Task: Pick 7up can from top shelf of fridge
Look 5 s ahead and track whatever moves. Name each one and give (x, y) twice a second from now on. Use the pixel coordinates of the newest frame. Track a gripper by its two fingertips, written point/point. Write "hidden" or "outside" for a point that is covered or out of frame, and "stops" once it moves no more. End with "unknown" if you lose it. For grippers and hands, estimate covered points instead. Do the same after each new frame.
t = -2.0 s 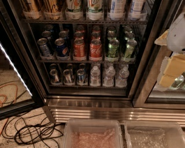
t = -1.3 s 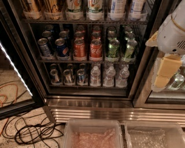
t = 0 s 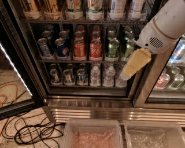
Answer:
robot gripper with yellow fingers: (123, 78)/(135, 44) (113, 71)/(131, 43) (103, 63)/(126, 41) (100, 57)/(124, 37) (97, 55)/(122, 35) (88, 45)/(117, 31) (80, 35)/(112, 25) (78, 31)/(111, 23) (73, 23)/(106, 17) (77, 13)/(108, 11) (79, 8)/(108, 8)

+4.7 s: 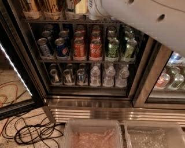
robot gripper with yellow fingers: (78, 10)/(108, 9) (79, 7)/(108, 7) (81, 7)/(108, 7) (82, 7)/(107, 7) (83, 6)/(106, 7) (84, 5)/(105, 6) (85, 4)/(104, 5) (87, 4)/(103, 5) (87, 3)/(103, 4) stops

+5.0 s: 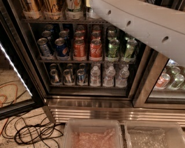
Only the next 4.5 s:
white and green 7up can: (95, 5) (96, 3) (97, 3) (97, 5) (94, 14) (91, 26) (88, 42) (84, 41) (76, 55) (69, 69)
robot gripper with yellow fingers: (88, 2)/(103, 3) (89, 0)/(105, 0) (89, 0)/(106, 0) (88, 1)/(106, 3) (85, 10)/(104, 12) (80, 22)/(102, 24) (76, 38)/(99, 40) (72, 37)/(96, 39) (63, 52)/(88, 54) (55, 66)/(82, 68)

